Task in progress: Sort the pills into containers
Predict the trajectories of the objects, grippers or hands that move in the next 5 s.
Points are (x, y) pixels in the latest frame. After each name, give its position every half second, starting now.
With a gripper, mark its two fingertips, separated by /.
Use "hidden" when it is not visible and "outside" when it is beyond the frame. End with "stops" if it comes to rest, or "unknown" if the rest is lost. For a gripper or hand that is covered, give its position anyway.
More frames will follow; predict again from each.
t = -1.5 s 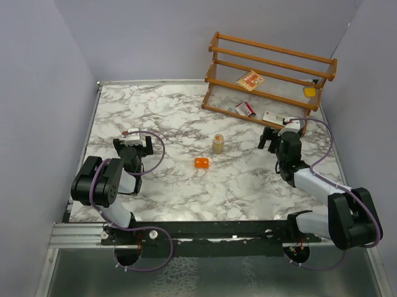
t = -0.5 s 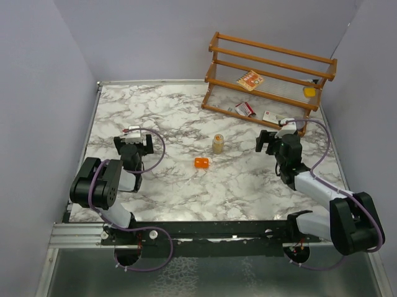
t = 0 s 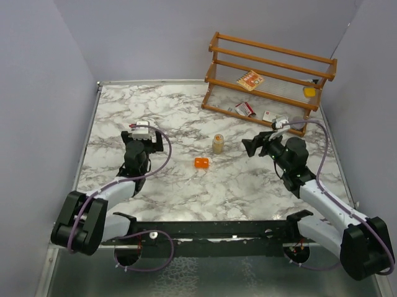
robot's left gripper: (136, 133)/(158, 133) (152, 143)/(173, 146) (154, 150)/(174, 152) (154, 152)/(174, 154) (154, 154)/(174, 155) (154, 154)/(174, 155) (154, 154)/(174, 155) (154, 154)/(174, 156) (154, 154)/(174, 156) (154, 154)/(174, 156) (178, 148)/(194, 155)
robot's right gripper: (242, 140)/(259, 133) (214, 167)/(223, 152) (204, 170)/(212, 155) (200, 169)/(207, 154) (198, 169)/(204, 154) (199, 170)/(206, 155) (199, 170)/(206, 156) (200, 171)/(206, 158) (200, 169)/(205, 159) (201, 168)/(204, 161) (201, 163)/(206, 155)

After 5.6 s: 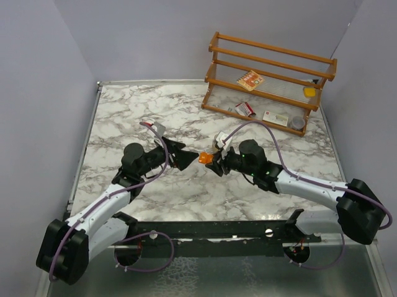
robot's left gripper: (186, 144)/(198, 153) (193, 155)/(200, 159) (195, 157)/(201, 159) (198, 158)/(202, 160) stops
robot's right gripper: (206, 164)/(211, 156) (205, 165)/(209, 156) (202, 165)/(206, 156) (199, 164)/(203, 155) (200, 164)/(204, 155) (200, 163)/(205, 154) (203, 163)/(207, 154) (203, 163)/(208, 154) (203, 163)/(208, 154) (203, 164)/(208, 154) (204, 166)/(215, 146)

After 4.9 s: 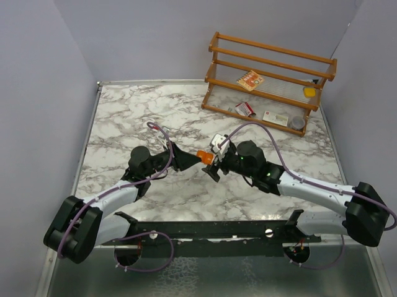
robot's right gripper: (202, 168)/(213, 149) (206, 163)/(219, 142) (204, 167)/(216, 147) (206, 164)/(216, 148) (206, 163)/(211, 154) (203, 166)/(213, 148) (203, 168)/(212, 151) (203, 170)/(211, 153) (203, 167)/(208, 158) (205, 168)/(209, 158) (205, 160)/(212, 147)

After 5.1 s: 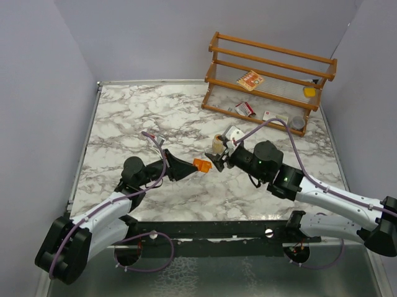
orange pill box: (202, 165) (202, 165) (203, 162) (204, 161) (204, 163) (204, 166) (203, 166) (202, 164) (206, 166) (209, 172) (207, 173)
robot's left gripper: (196, 165)/(197, 166) (196, 165)/(197, 166) (197, 162)/(198, 162) (199, 163)/(200, 163) (199, 164)/(200, 164) (198, 167)/(199, 167) (198, 169)/(199, 169) (196, 170)/(198, 171) (192, 170)/(194, 171) (182, 163)/(187, 165) (182, 164)/(187, 166)
robot's right gripper: (205, 152)/(217, 137) (209, 148)/(228, 128) (212, 169)/(220, 150) (208, 172)/(212, 160) (206, 170)/(209, 161) (206, 166)/(209, 158) (208, 160)/(208, 159) (208, 158)/(209, 157) (212, 156)/(213, 155) (213, 167)/(214, 166) (211, 167)/(212, 166)

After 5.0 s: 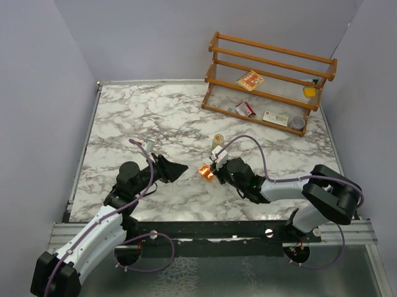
robot's right gripper: (211, 167)/(212, 166) (207, 168)/(213, 163) (207, 139)/(218, 132) (215, 132)/(227, 126) (212, 137)/(221, 132) (211, 139)/(218, 134) (207, 141)/(223, 132) (209, 140)/(224, 131) (209, 139)/(222, 132) (209, 139)/(220, 133) (210, 139)/(217, 135)

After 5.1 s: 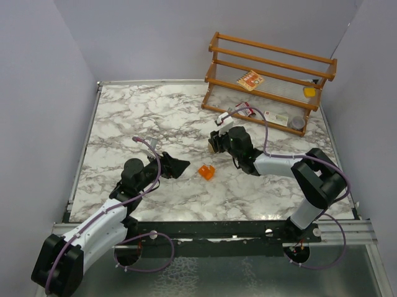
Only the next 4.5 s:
clear pill bottle: (214, 143) (214, 137) (214, 129) (214, 139) (210, 147) (208, 149) (206, 150) (204, 151) stops
robot's left gripper: (179, 159)/(189, 162) (180, 159)/(187, 161) (185, 154)/(192, 161) (199, 143)/(204, 154) (204, 149)/(206, 161) (198, 146)/(202, 159) (199, 145)/(204, 162) (200, 146)/(204, 165) stops
robot's right gripper: (209, 139)/(216, 135) (209, 138)/(216, 133) (210, 123)/(217, 117) (211, 137)/(216, 129) (207, 143)/(212, 135) (205, 147)/(209, 139) (203, 148)/(207, 139) (201, 150)/(205, 141) stops

